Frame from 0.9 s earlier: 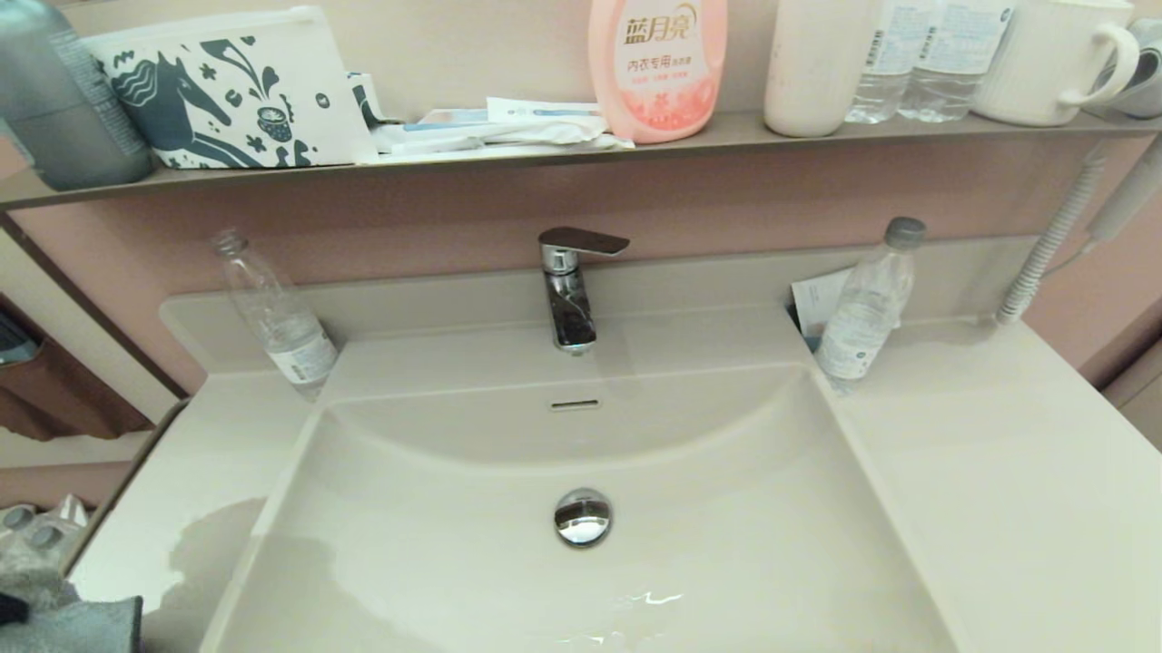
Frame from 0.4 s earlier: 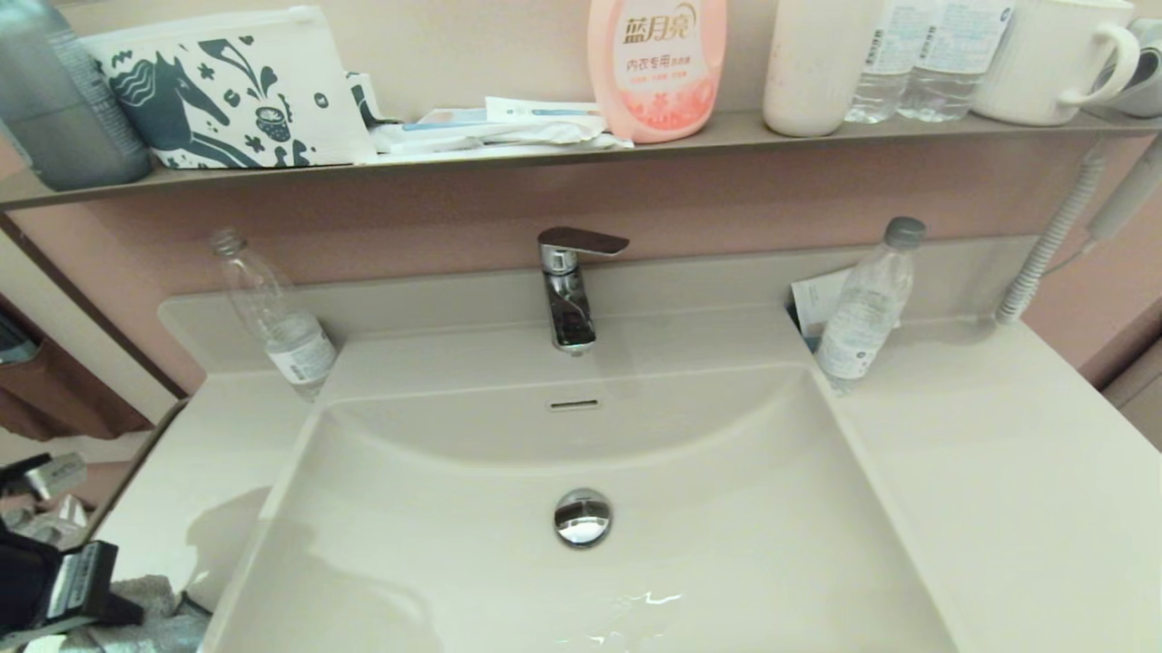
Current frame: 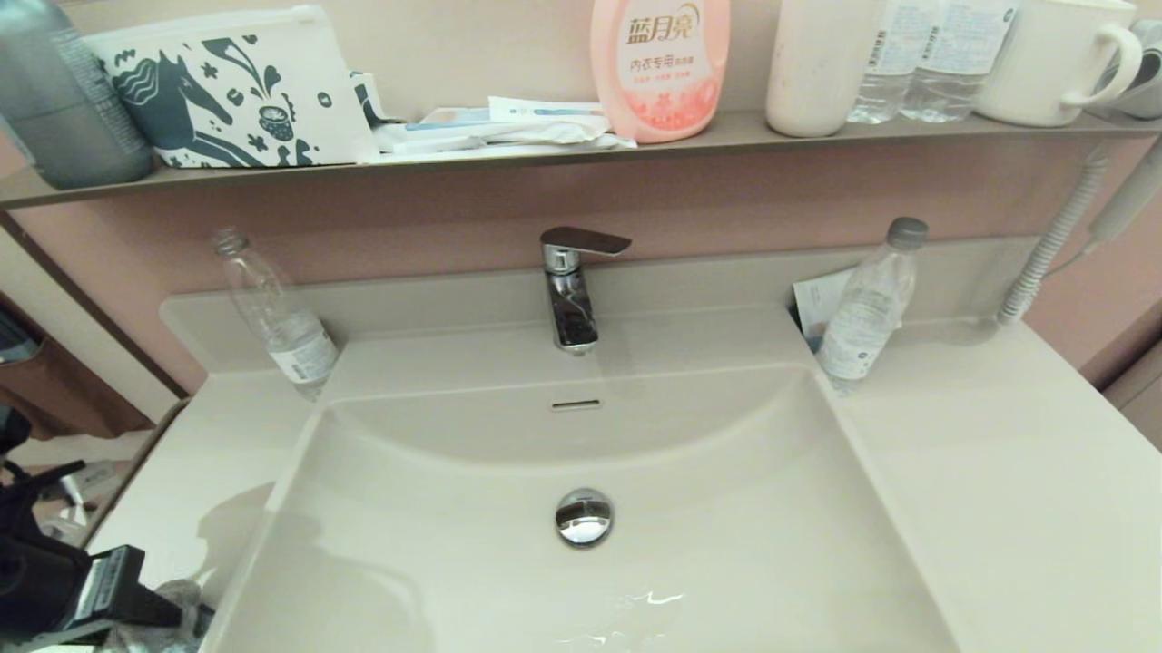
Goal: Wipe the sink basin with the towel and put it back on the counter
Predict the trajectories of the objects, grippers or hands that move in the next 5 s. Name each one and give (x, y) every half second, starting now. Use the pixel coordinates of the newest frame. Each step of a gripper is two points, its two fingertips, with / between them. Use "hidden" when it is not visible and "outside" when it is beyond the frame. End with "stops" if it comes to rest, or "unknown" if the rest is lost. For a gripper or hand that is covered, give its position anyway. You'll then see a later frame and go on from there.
robot's left gripper: (130, 634)/(175, 621) (76, 587)/(174, 565) (81, 541)/(140, 529) (85, 510)/(87, 510) outside outside outside outside outside stops

